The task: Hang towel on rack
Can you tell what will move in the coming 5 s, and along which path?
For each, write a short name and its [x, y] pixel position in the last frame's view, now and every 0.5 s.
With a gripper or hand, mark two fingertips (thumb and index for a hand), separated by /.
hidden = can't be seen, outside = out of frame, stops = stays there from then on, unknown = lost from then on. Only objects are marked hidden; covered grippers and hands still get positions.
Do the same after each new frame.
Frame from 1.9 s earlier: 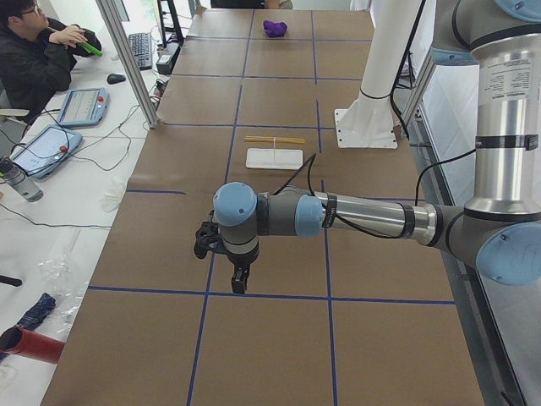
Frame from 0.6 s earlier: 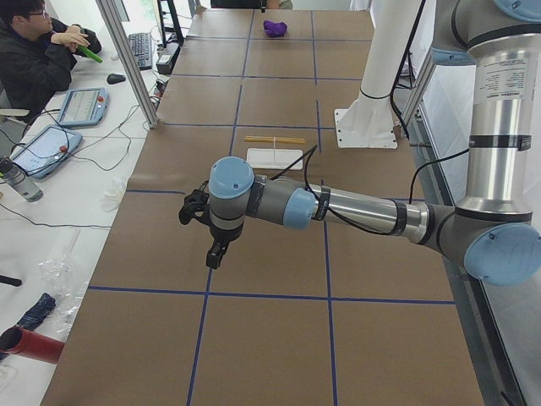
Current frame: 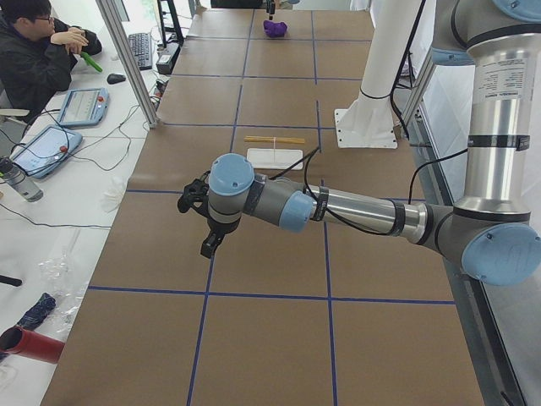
purple towel: [275, 29] [275, 29] [275, 29] [274, 29] [271, 29] [260, 26] [251, 31] [245, 44] [241, 54] hidden hidden
hand on the right: [74, 46]/[79, 52] [73, 47]/[78, 54] [72, 51]/[78, 58] [74, 56]/[82, 64] stops
robot's left gripper: [211, 252]/[228, 226] [211, 250]/[228, 224] [211, 249]/[228, 224] [211, 249]/[228, 224] [211, 247]/[228, 222] [210, 244]/[228, 219] [205, 223]/[220, 198] [208, 179]/[220, 156] [224, 141]/[228, 118] [246, 113]/[241, 92] [255, 102]/[246, 83]
robot's right gripper: [272, 19]/[269, 13] [272, 21]/[272, 15] [271, 23]/[272, 18] [271, 26]/[271, 20] [266, 24]/[266, 23] [258, 16]/[258, 16] [248, 14]/[248, 14] [241, 25]/[241, 25] [242, 38]/[242, 38] [247, 49]/[247, 49] [253, 63]/[253, 63]

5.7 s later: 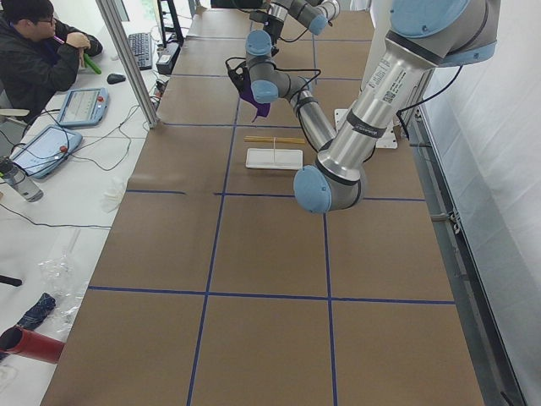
purple towel: [257, 90] [271, 90] [275, 90] [278, 90] [279, 90] [268, 106] [258, 122] [259, 128] [260, 134] [261, 139] [262, 143]
robot's left gripper: [262, 96]/[251, 79] [261, 96]/[250, 80] [262, 99]/[251, 84] [265, 98]/[257, 87] [263, 94]/[262, 93] [264, 93]/[264, 93] [264, 96]/[264, 96] [263, 100]/[263, 100] [261, 122]/[260, 121] [258, 149]/[257, 149] [257, 166]/[256, 163]
robot's right gripper: [262, 68]/[262, 68] [273, 66]/[272, 66] [278, 64]/[278, 64] [278, 64]/[278, 64] [278, 64]/[278, 64] [279, 64]/[278, 64] [286, 65]/[275, 62] [271, 66]/[261, 59] [250, 58]/[243, 48] [237, 34]/[229, 25] [238, 25]/[231, 17]

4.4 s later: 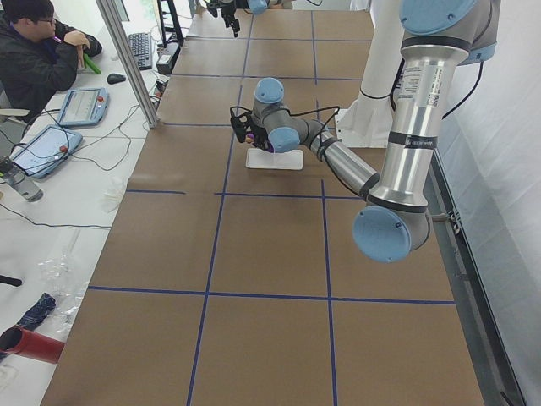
hand on the right: [78, 57]/[83, 67] [78, 57]/[83, 67] [78, 58]/[83, 67] [78, 58]/[83, 67] [79, 58]/[84, 67] [79, 58]/[84, 68] [78, 57]/[83, 67] [78, 57]/[84, 66] [81, 59]/[87, 65] [83, 62]/[90, 64] [81, 54]/[89, 52]
robot's left gripper: [257, 145]/[257, 145] [257, 163]/[257, 163] [258, 185]/[255, 166] [246, 218]/[253, 197] [245, 251]/[256, 228] [265, 267]/[271, 240] [275, 279]/[277, 251] [256, 287]/[259, 257] [248, 286]/[252, 254] [250, 290]/[254, 258] [250, 289]/[255, 257]
robot's right gripper: [238, 37]/[230, 28] [238, 25]/[230, 17] [241, 18]/[235, 10] [254, 7]/outside [267, 8]/[265, 1] [269, 6]/outside stops

